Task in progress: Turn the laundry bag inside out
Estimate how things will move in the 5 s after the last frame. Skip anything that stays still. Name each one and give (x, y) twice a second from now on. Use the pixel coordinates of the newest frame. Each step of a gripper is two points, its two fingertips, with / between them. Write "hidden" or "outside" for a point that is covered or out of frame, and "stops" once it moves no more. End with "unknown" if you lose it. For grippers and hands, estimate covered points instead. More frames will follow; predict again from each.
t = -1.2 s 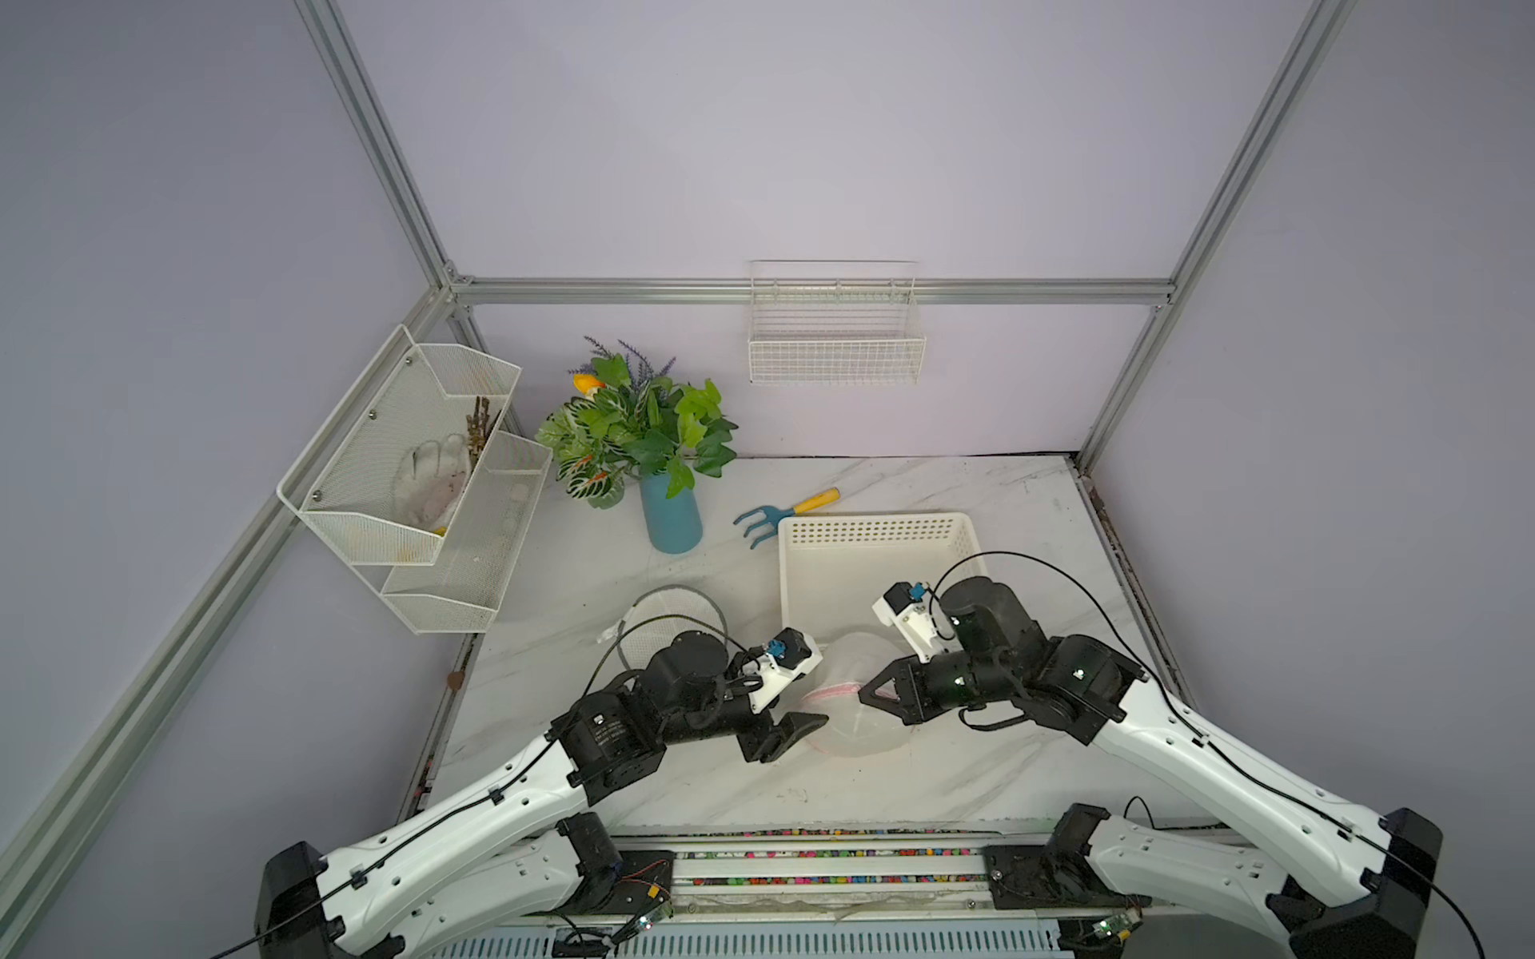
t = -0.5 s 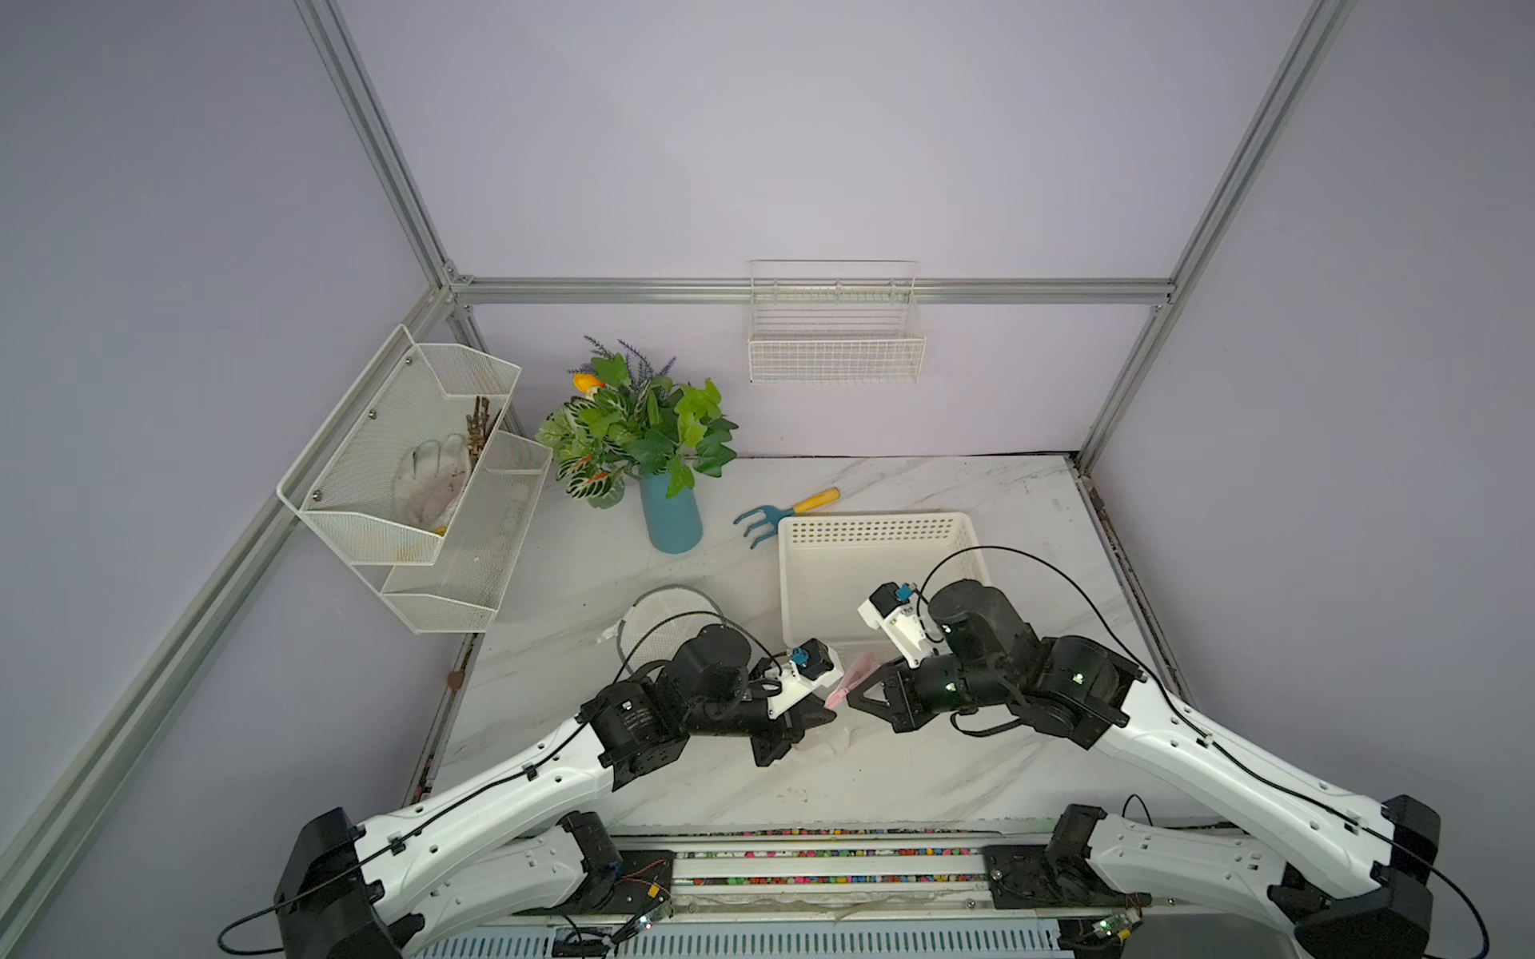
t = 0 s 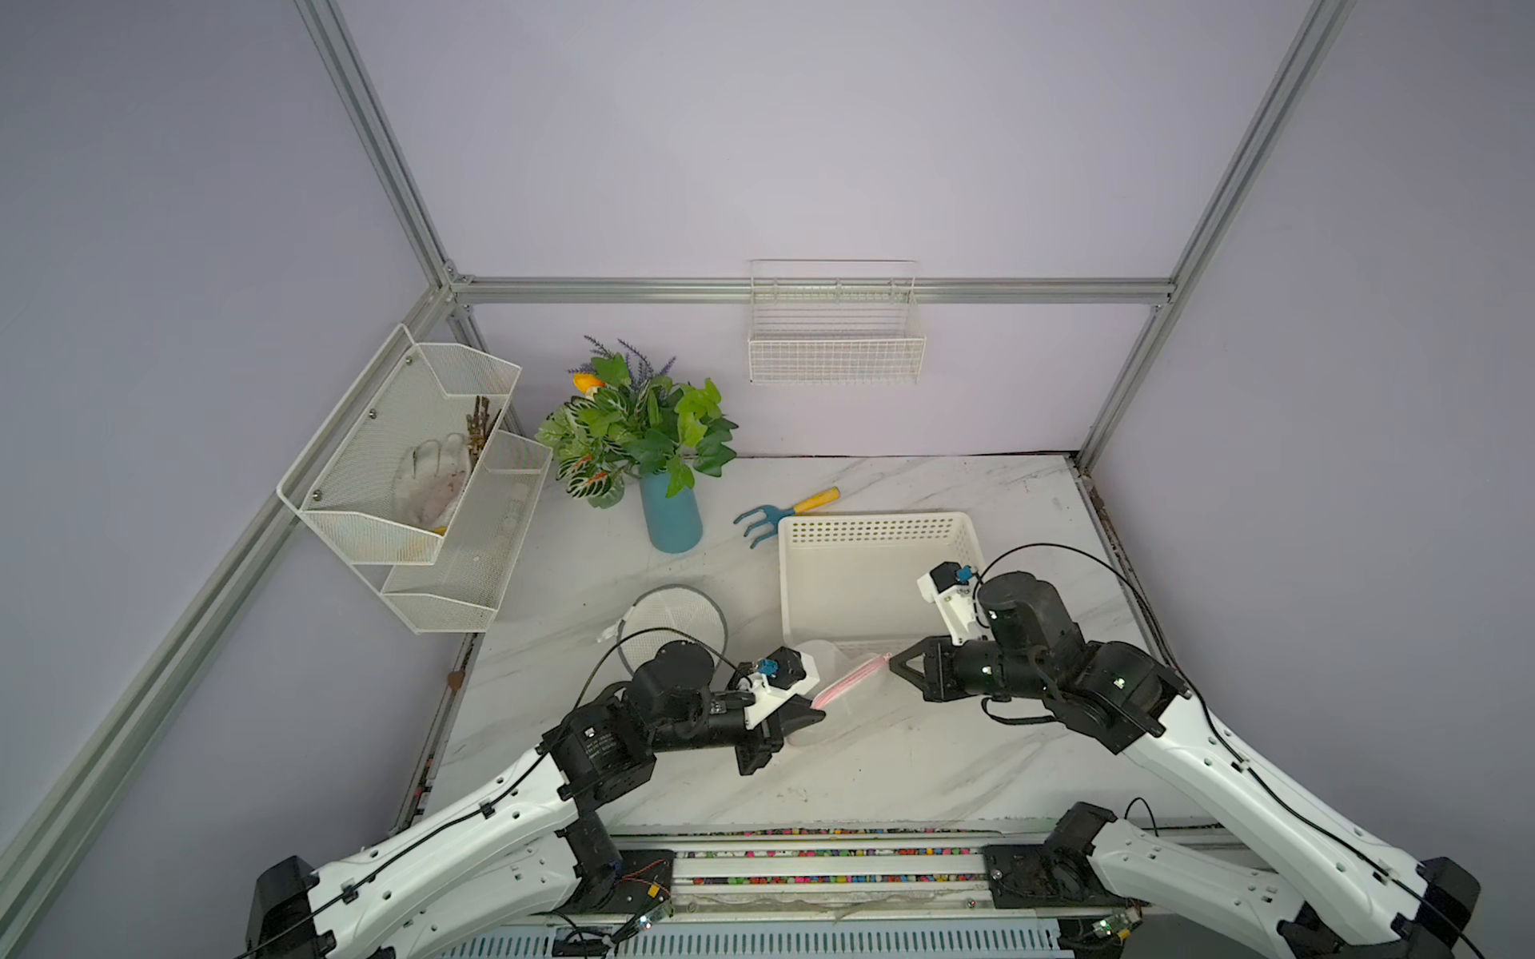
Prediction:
pink-rimmed mesh laundry bag: (844, 678) (835, 710) (813, 700) (854, 741) (833, 732) (822, 728) stops
robot's left gripper: (822, 712)/(823, 714) (809, 706)/(809, 708) (810, 716)/(811, 718) (841, 728)/(841, 730) (804, 706)/(807, 707) (731, 679)/(784, 689) (581, 602)/(655, 599) (558, 621)/(623, 612) (582, 603)/(643, 599) (580, 588)/(640, 582) (579, 590)/(639, 585)
robot's right gripper: (893, 663)/(895, 663) (897, 683)/(899, 683) (883, 681)/(908, 680) (900, 657)/(935, 659) (912, 648)/(949, 652) (922, 644)/(961, 648) (996, 609)/(1050, 624) (1002, 610)/(1057, 619) (987, 589)/(1037, 593) (990, 564)/(1050, 575) (992, 567)/(1051, 578)

